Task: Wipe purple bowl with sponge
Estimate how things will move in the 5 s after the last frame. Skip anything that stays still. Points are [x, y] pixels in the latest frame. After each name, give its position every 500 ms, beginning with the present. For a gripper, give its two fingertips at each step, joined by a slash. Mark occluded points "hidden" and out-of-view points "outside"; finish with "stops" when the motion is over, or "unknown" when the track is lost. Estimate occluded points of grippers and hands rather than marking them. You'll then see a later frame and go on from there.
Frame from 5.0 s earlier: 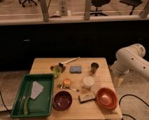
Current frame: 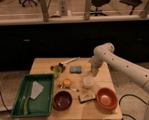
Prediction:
robot gripper: [95, 77]/[92, 73] [93, 77]/[90, 72] [92, 77]/[89, 72] [91, 77]/[88, 72] [90, 77]/[87, 72] [89, 77]/[86, 72] [88, 77]/[85, 71] [86, 77]/[83, 71] [85, 77]/[82, 71] [84, 77]/[81, 71] [83, 78]/[80, 71]

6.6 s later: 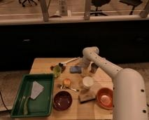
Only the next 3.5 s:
blue sponge: [76, 70] [76, 70] [76, 70] [77, 69] [78, 69] [79, 69] [80, 69] [81, 68]
robot gripper: [83, 77]/[80, 69] [82, 76]/[79, 69] [81, 75]/[78, 68] [81, 75]/[77, 68] [82, 74]/[77, 68] [82, 73]/[77, 68] [83, 73]/[77, 68] [83, 72]/[77, 68]

